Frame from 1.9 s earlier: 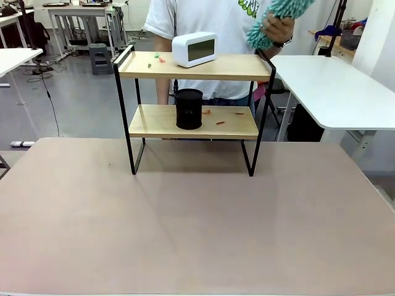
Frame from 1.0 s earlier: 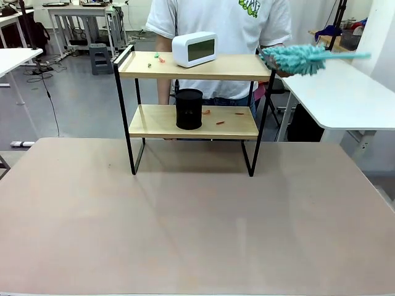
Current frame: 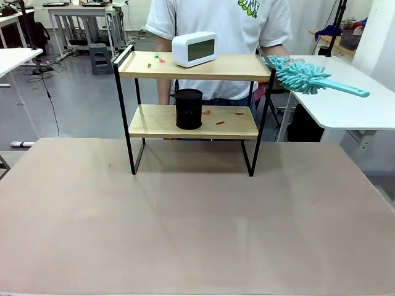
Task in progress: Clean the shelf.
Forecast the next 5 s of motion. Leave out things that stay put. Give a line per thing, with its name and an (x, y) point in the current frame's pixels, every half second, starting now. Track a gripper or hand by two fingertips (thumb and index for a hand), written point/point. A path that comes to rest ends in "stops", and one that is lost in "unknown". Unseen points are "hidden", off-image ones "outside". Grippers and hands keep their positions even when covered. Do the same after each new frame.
turquoise microfiber duster: (312, 77) (313, 75) (311, 74) (309, 74) (309, 74) (308, 78) (318, 91) (343, 114) (368, 137) (374, 139) (374, 136)
hand on the right: (300, 60)/(281, 69) (301, 58)/(283, 69) (300, 58)/(283, 70) (300, 59)/(282, 70) (300, 59)/(282, 70) (300, 73)/(286, 85) (291, 94)/(283, 106) (268, 108)/(265, 121) (245, 122)/(247, 135) (220, 112)/(223, 119) (196, 97)/(198, 95)
hand on the left: (172, 128)/(170, 139) (172, 128)/(170, 139) (172, 128)/(170, 139) (171, 128)/(169, 139) (171, 128)/(168, 139) (169, 128)/(167, 139) (166, 128)/(163, 139) (158, 127)/(156, 139) (151, 127)/(148, 138) (156, 126)/(153, 137) (163, 125)/(160, 136)
robot's right gripper: outside (352, 95)/(357, 59) (324, 96)/(327, 63) (322, 91)/(324, 67) (320, 83)/(321, 74) (319, 80)/(320, 75) (325, 81)/(325, 76) outside outside outside outside

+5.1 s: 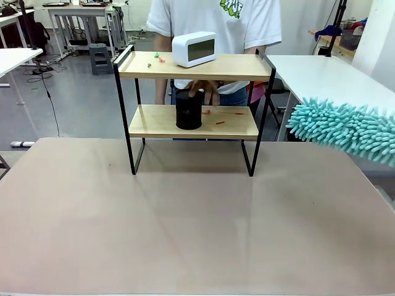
turquoise microfiber duster: (375, 136) (375, 136) (373, 136) (336, 134) (293, 140) (276, 118) (255, 113) (252, 110) (253, 115) (248, 118) (231, 121)
black cylindrical pen holder: (189, 109) (187, 92) (211, 52) (213, 27) (207, 21) (215, 20) (218, 14) (225, 17) stops
thin red paper scrap: (220, 123) (220, 123) (220, 123) (220, 123) hidden (220, 123) (220, 123) (220, 123) (220, 123) (219, 123) (210, 128)
hand on the right: (191, 94)/(193, 90) (193, 82)/(196, 91) (216, 37)/(217, 49) (218, 8)/(218, 20) (213, 1)/(211, 13) (225, 1)/(222, 14) (227, 0)/(224, 7) (235, 0)/(230, 11) stops
hand on the left: (165, 125)/(161, 136) (179, 121)/(176, 133) (180, 123)/(177, 135) (168, 128)/(167, 139) (163, 128)/(162, 139) (164, 128)/(165, 139) (169, 128)/(168, 139) (178, 128)/(178, 139) stops
robot's right gripper: outside outside outside (384, 153)/(382, 154) (340, 161)/(338, 162) (298, 133)/(295, 133) (269, 129)/(267, 129) (266, 127)/(262, 126) (266, 133)/(261, 132) (258, 138)/(254, 137) (243, 138)/(239, 137)

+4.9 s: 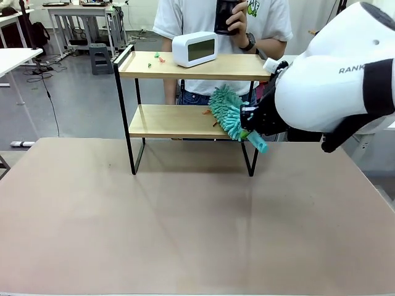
turquoise microfiber duster: (235, 118) (217, 129) (214, 153) (229, 150) (284, 152) (348, 157) (384, 155) (381, 151) (381, 151) (381, 151) (393, 115)
black cylindrical pen holder: (226, 18) (226, 17) (226, 18) (226, 19) (224, 24) (220, 31) (210, 61) (197, 95) (194, 100) stops
white digital clock: (194, 49) (194, 49) (194, 49) (194, 49) (194, 49) (194, 49) (194, 49) (194, 49) (194, 49) (196, 41) (214, 1)
crumpled orange paper scrap: (206, 112) (171, 124) (143, 190) (138, 206) stops
thin red paper scrap: (215, 124) (191, 142) (177, 183) (175, 192) stops
hand on the right: (237, 0)/(232, 11) (237, 0)/(232, 11) (237, 0)/(232, 12) (238, 1)/(232, 13) (234, 6)/(230, 20) (229, 13)/(226, 28) (217, 47)/(215, 59) (209, 81)/(213, 88) (220, 11)/(220, 23) (219, 14)/(209, 39) (217, 0)/(209, 0)
hand on the left: (178, 128)/(178, 139) (178, 128)/(178, 139) (178, 128)/(178, 139) (178, 128)/(178, 139) (178, 128)/(178, 139) (178, 128)/(177, 139) (177, 128)/(176, 139) (175, 128)/(174, 139) (173, 128)/(172, 139) (171, 128)/(169, 139) (165, 128)/(164, 139)
robot's right gripper: (246, 137)/(242, 136) (230, 142)/(227, 141) (246, 168)/(245, 167) (271, 162)/(270, 160) (342, 155)/(343, 154) outside outside outside outside outside outside

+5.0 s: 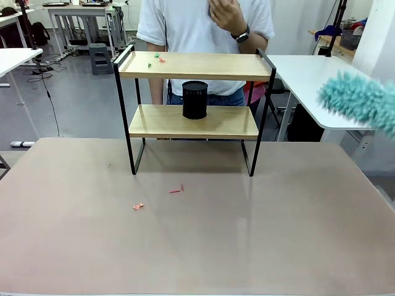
turquoise microfiber duster: (393, 115) (347, 22) (319, 33) (290, 33) (252, 38) (214, 43) (191, 49) (209, 54) (254, 60) (321, 48) (376, 132)
white digital clock: (214, 1) (221, 4) (221, 7) (223, 2) hidden hidden hidden hidden hidden hidden hidden
green paper scrap: (157, 55) (157, 55) (157, 55) (157, 55) (157, 55) (157, 55) hidden (139, 103) (143, 215) stops
small green paper scrap: (149, 65) (149, 65) (149, 65) (149, 65) (149, 65) (149, 65) (149, 65) hidden (172, 200) stops
small orange paper scrap: (162, 60) (162, 60) (162, 60) (162, 60) (162, 60) (162, 60) (155, 64) (157, 103) (180, 210) stops
hand on the right: (217, 0)/(209, 0) (227, 0)/(217, 0) (233, 0)/(216, 0) (231, 0)/(217, 0) (238, 0)/(225, 0) (246, 0)/(232, 1) (248, 0)/(233, 0) (248, 0)/(234, 0) (247, 0)/(233, 0) (245, 0)/(234, 0) (241, 0)/(228, 0)
hand on the left: (165, 128)/(164, 139) (162, 128)/(160, 139) (162, 128)/(160, 139) (166, 128)/(165, 139) (174, 128)/(173, 139) (182, 128)/(181, 139) (184, 128)/(183, 139) (182, 128)/(181, 139) stops
robot's right gripper: outside (343, 54)/(339, 52) (350, 54)/(346, 52) (309, 48)/(305, 46) (276, 50)/(271, 49) (235, 56)/(231, 55) (210, 60)/(206, 60) (245, 65)/(242, 65) (303, 63)/(303, 62) (374, 66)/(376, 63) outside

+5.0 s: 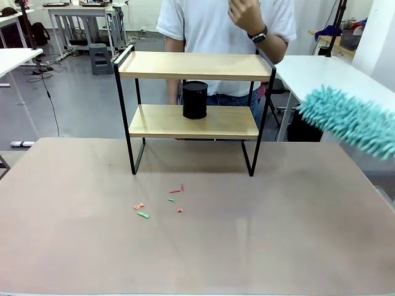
turquoise microfiber duster: (376, 132) (378, 125) (378, 125) (378, 125) (373, 107) (362, 94) (338, 146) (316, 187) (308, 182) (301, 178) (299, 180)
white digital clock: hidden (231, 0) (208, 28) (199, 44) (196, 49) stops
hand on the right: (241, 0)/(228, 0) (236, 0)/(225, 0) (195, 17)/(201, 32) (181, 17)/(190, 14) outside outside outside (260, 134)/(261, 146) (254, 127)/(255, 140) (248, 122)/(250, 136) (249, 123)/(251, 137)
hand on the left: (180, 128)/(179, 139) (178, 128)/(177, 139) (176, 128)/(175, 139) (171, 128)/(170, 139) (170, 127)/(169, 139) (173, 126)/(172, 138) (178, 127)/(177, 139) (181, 128)/(178, 140) (171, 126)/(168, 138) (163, 125)/(161, 137) (166, 125)/(163, 137)
robot's left gripper: outside outside outside outside outside (97, 107)/(116, 133) (107, 120)/(123, 145) (161, 152)/(170, 171) (186, 185)/(202, 204) (183, 198)/(198, 214) (206, 195)/(210, 198)
robot's right gripper: outside outside outside outside outside outside outside outside (379, 181)/(385, 180) (380, 176)/(386, 175) (379, 179)/(385, 178)

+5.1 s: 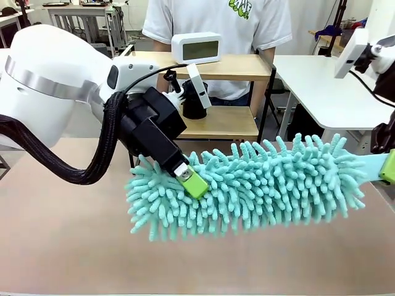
turquoise microfiber duster: (299, 180) (301, 182) (302, 182) (266, 138) (221, 82) (148, 32) (3, 24) (12, 97) (9, 90) (6, 82) (4, 78)
hand on the left: (166, 125)/(164, 137) (169, 126)/(166, 138) (169, 126)/(166, 138) (167, 126)/(165, 139) (166, 127)/(164, 139) (164, 128)/(162, 139) (161, 128)/(159, 139) (148, 122)/(144, 133) (99, 95)/(94, 100) (50, 68)/(43, 68) (21, 52)/(13, 48)
robot's left gripper: (203, 193)/(213, 201) (210, 201)/(213, 204) (209, 202)/(213, 204) (206, 201)/(209, 204) (188, 179)/(191, 182) (83, 56)/(91, 62) outside outside outside stops
robot's right gripper: (379, 180)/(385, 178) (379, 179)/(386, 178) (370, 173)/(389, 166) (353, 152)/(370, 120) (353, 172)/(357, 139) stops

